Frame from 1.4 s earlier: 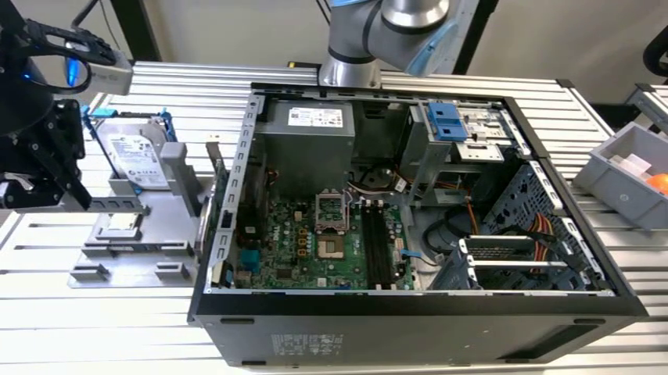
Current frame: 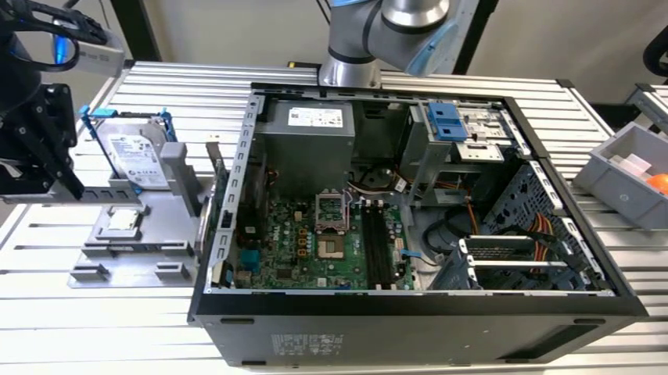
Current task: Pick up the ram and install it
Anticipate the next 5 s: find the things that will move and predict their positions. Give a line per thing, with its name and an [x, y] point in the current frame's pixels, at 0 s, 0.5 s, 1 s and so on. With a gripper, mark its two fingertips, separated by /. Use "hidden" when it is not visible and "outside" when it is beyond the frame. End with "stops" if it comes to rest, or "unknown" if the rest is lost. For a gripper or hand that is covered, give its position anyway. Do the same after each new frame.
RAM stick: [68, 195] [66, 192] [64, 189] [63, 186] [63, 186] [64, 186] [70, 185] [77, 185] [85, 185] [94, 185] [102, 185]
gripper: [71, 194]/[71, 194] [68, 190]/[68, 190] [65, 187]/[65, 187] [64, 184]/[64, 184] [63, 183]/[63, 183] [63, 183]/[63, 183] [71, 183]/[71, 183] [79, 183]/[79, 183] [86, 183]/[86, 183] [94, 183]/[94, 183] [102, 183]/[102, 183]

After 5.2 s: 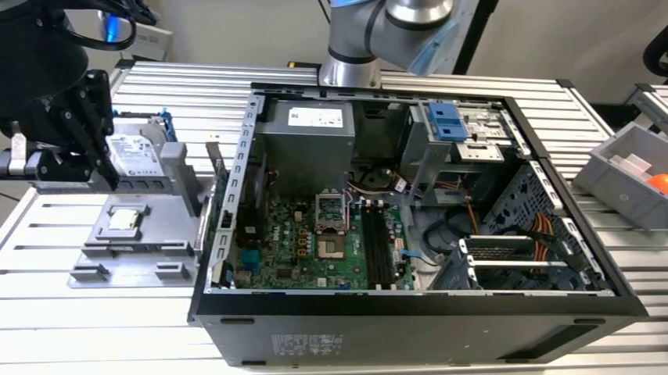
RAM stick: [105, 185] [114, 185] [123, 185] [133, 185] [143, 185] [153, 185] [162, 186] [172, 186] [181, 186] [191, 186] [201, 186]
gripper: [106, 183]/[106, 183] [115, 184]/[115, 184] [124, 184]/[124, 184] [134, 184]/[134, 184] [143, 184]/[143, 184] [153, 184]/[153, 184] [164, 184]/[164, 184] [174, 184]/[174, 184] [185, 184]/[185, 184] [195, 185]/[195, 185] [205, 185]/[205, 185]

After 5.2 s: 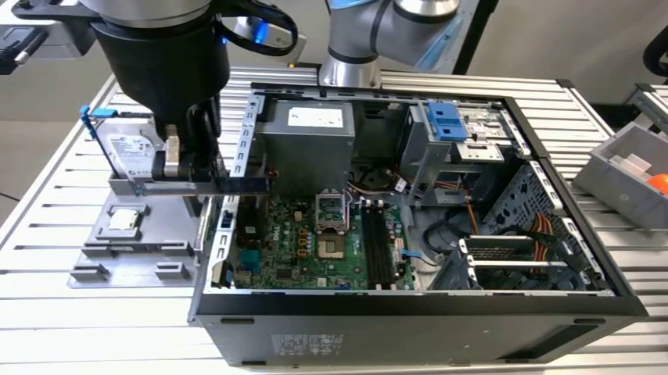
RAM stick: [206, 186] [215, 186] [226, 186] [237, 186] [247, 186] [258, 186] [268, 186] [279, 186] [288, 186] [297, 186] [306, 186]
gripper: [210, 185]/[210, 185] [220, 185]/[220, 185] [231, 185]/[231, 185] [242, 185]/[242, 185] [252, 185]/[252, 185] [263, 185]/[263, 185] [273, 185]/[273, 185] [283, 186]/[283, 186] [293, 186]/[293, 186] [303, 186]/[303, 186] [312, 186]/[312, 186]

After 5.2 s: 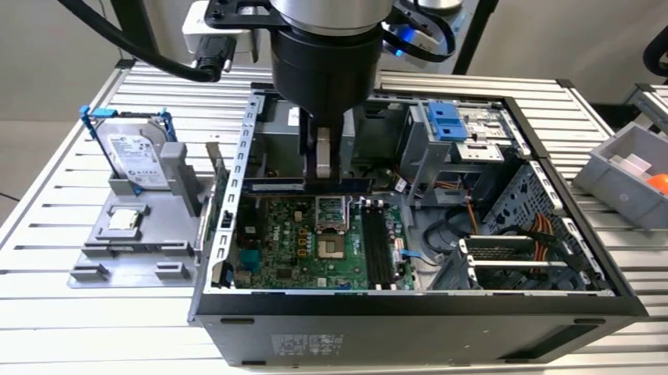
RAM stick: [309, 186] [320, 186] [330, 185] [338, 185] [346, 185] [354, 184] [363, 184] [372, 183] [382, 181] [392, 180] [401, 178]
gripper: [314, 186]/[314, 186] [322, 186]/[322, 186] [336, 186]/[336, 186] [346, 186]/[346, 186] [351, 186]/[351, 186] [357, 185]/[357, 185] [365, 184]/[365, 184] [374, 183]/[374, 183] [383, 183]/[383, 183] [393, 181]/[393, 181] [400, 179]/[400, 179]

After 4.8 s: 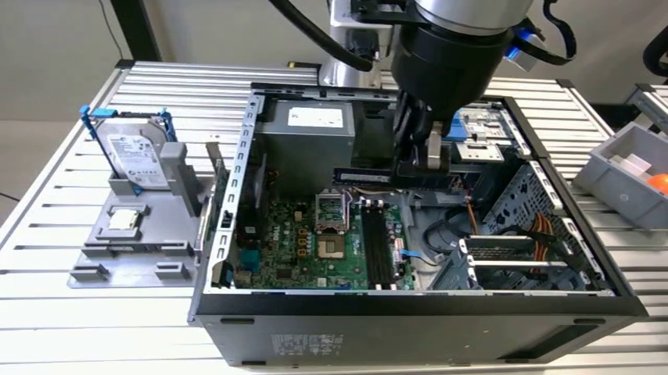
RAM stick: [398, 179] [405, 177] [410, 175] [415, 173] [415, 173] [415, 173] [415, 172] [416, 171] [416, 167] stops
gripper: [397, 180]/[397, 180] [404, 178]/[404, 178] [410, 176]/[410, 176] [415, 175]/[415, 175] [415, 175]/[415, 175] [415, 174]/[415, 174] [415, 174]/[415, 174] [417, 172]/[417, 172] [419, 168]/[419, 168] stops

